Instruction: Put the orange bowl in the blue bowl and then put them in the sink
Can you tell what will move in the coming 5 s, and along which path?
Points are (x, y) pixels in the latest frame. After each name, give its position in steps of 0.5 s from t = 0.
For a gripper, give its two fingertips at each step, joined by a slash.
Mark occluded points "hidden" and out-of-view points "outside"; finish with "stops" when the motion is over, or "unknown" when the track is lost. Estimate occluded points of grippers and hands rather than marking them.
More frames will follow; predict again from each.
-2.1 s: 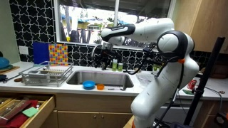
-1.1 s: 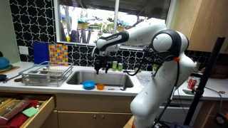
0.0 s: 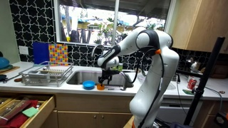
orange bowl: (100, 87) (102, 87) (99, 86) (94, 84) (90, 82) (89, 84) stops
gripper: (108, 84)/(102, 86) (107, 87)/(105, 87) (105, 84)/(104, 84) (99, 80)/(99, 80) (93, 82)/(93, 82) (92, 83)/(89, 83) (95, 80)/(87, 80) (98, 81)/(90, 82) (98, 85)/(91, 85) (97, 85)/(91, 85) (93, 84)/(92, 84)

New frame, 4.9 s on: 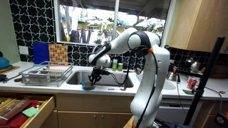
orange bowl: (88, 85) (89, 81) (94, 79) (98, 77) (104, 78) (110, 83) (110, 84) hidden hidden hidden hidden
blue bowl: (88, 85) (87, 82) (92, 80) (97, 78) (103, 78) (109, 84) (109, 85) hidden hidden hidden hidden
gripper: (94, 85)/(92, 85) (93, 81)/(93, 81) (99, 74)/(99, 74) (100, 73)/(100, 73) (109, 77)/(109, 77) (114, 84)/(114, 84) (112, 84)/(112, 84) (110, 88)/(110, 88) (113, 89)/(112, 88) (113, 91)/(112, 91) (115, 88)/(110, 87)

